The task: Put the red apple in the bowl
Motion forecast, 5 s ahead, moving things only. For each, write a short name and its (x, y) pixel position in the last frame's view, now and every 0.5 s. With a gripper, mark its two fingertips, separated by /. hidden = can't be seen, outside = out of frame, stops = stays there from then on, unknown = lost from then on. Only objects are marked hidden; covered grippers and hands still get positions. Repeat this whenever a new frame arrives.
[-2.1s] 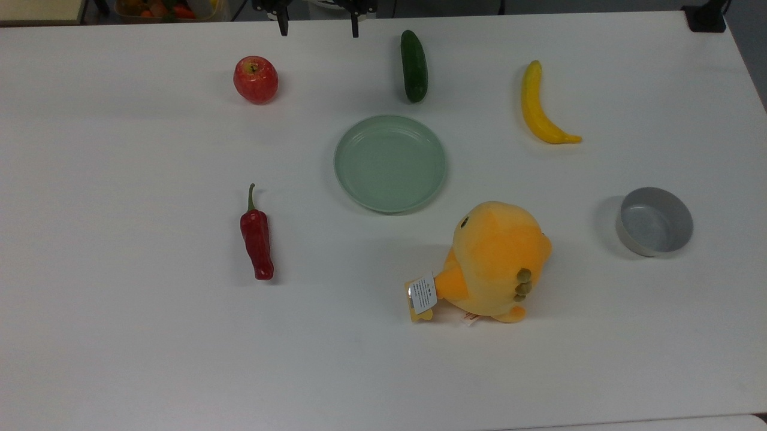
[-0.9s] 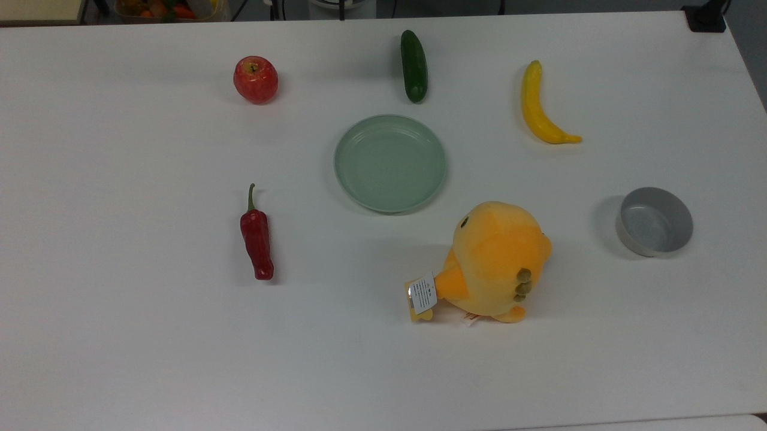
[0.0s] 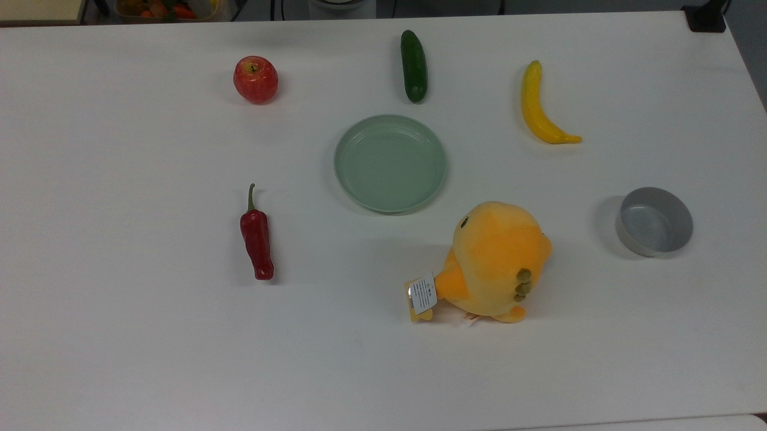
red apple: (255, 80) (255, 80) (255, 80) (255, 80) (256, 80) (257, 81) (257, 82) (246, 89) (294, 99) (404, 115) (503, 141)
gripper: outside/(239, 6) (190, 24)/(239, 34) (205, 50)/(254, 59) (219, 61)/(267, 68) (230, 69)/(278, 74) (238, 75)/(279, 79) (238, 77)/(277, 80) (225, 83)/(266, 88) (267, 94)/(308, 100) (389, 106)/(434, 108) (480, 142)/(528, 141)

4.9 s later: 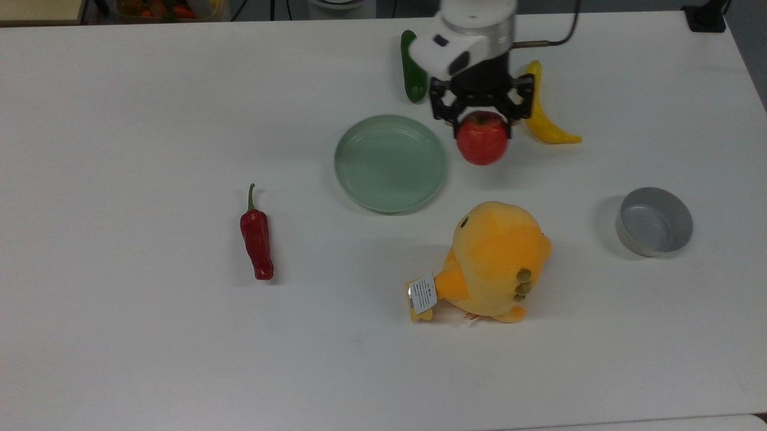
red apple: (482, 138) (561, 153) (624, 173) (646, 193) (655, 205) (652, 217) (658, 212) stops
gripper: (458, 134)/(504, 134) (540, 155)/(588, 150) (605, 179)/(652, 170) (623, 193)/(668, 186) (635, 206)/(679, 197) (639, 209)/(690, 196) (639, 209)/(694, 197) (603, 191)/(666, 185) (537, 158)/(595, 158) (471, 100)/(526, 99) (375, 82)/(434, 86)

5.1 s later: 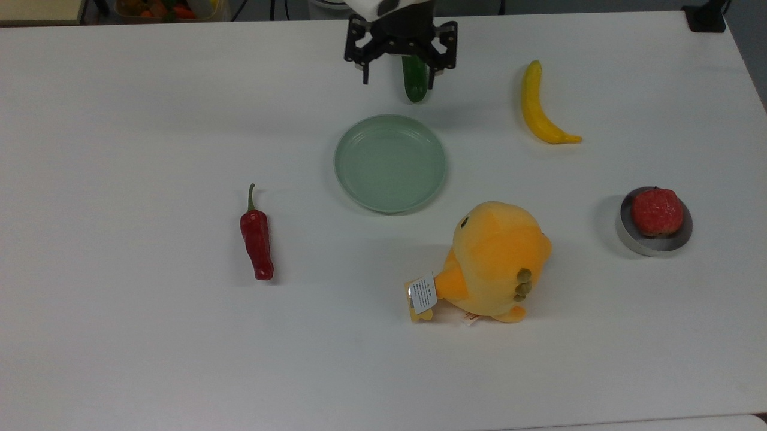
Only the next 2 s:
gripper: (368, 79)/(427, 85) (344, 81)/(401, 87) (317, 80)/(375, 87) stops

